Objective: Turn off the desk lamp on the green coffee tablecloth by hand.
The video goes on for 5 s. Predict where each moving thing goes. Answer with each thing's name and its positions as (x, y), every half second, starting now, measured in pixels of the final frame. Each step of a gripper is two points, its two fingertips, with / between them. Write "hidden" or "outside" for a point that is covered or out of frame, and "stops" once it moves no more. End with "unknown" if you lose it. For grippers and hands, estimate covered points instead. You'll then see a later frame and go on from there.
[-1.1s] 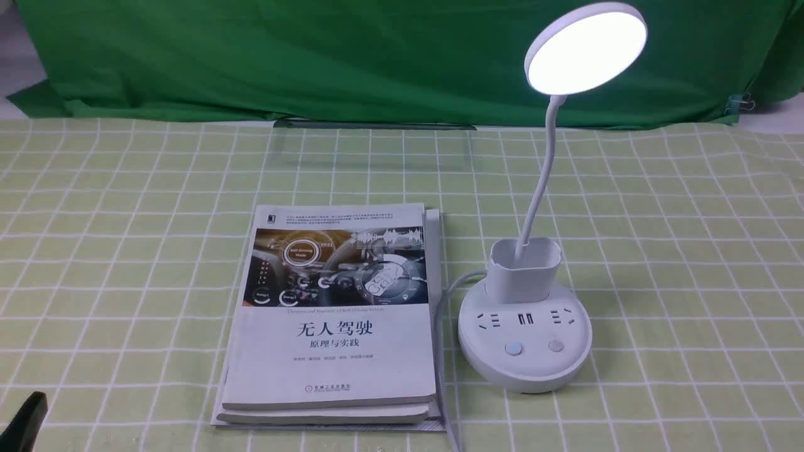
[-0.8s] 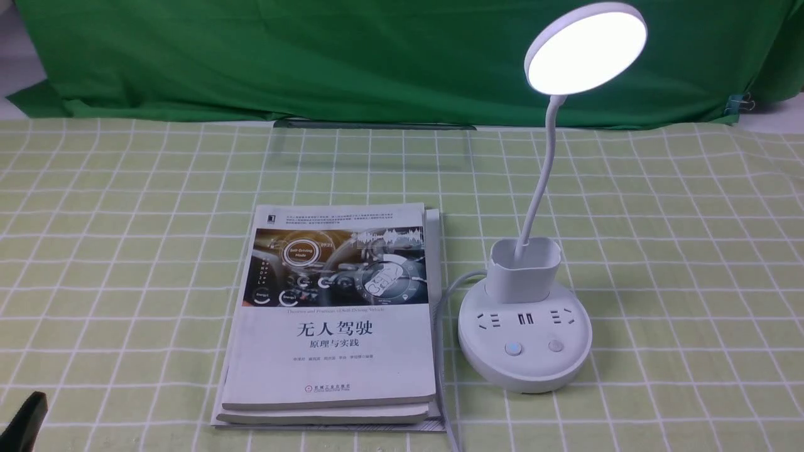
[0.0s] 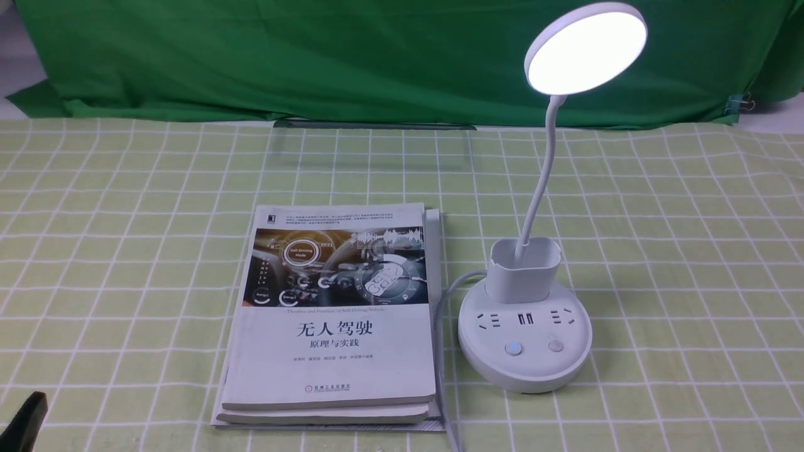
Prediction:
robot's right gripper: outside outside outside outside (595, 338)/(599, 336) (555, 319)/(559, 317) (553, 330)/(557, 328) (553, 332)/(557, 330) (552, 341)/(556, 339) (551, 333)/(555, 331) (555, 329)/(559, 327)

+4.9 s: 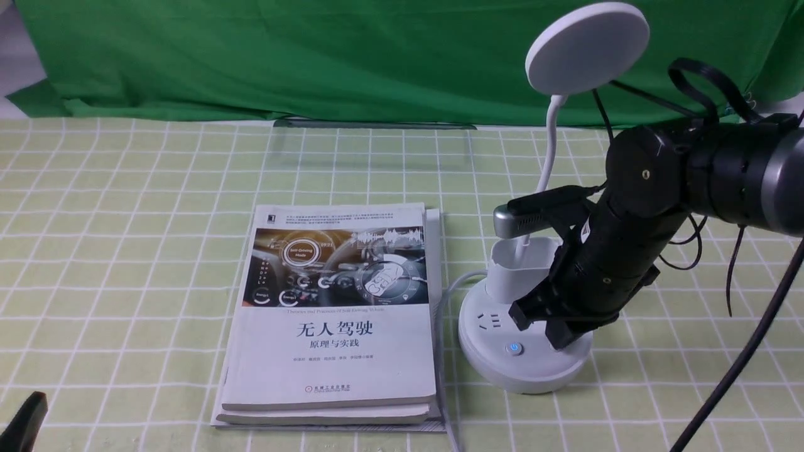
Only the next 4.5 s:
robot's right gripper: (553, 337)/(557, 335) (582, 318)/(586, 316) (661, 366)/(666, 363) (667, 294)/(671, 292) outside outside outside outside stops

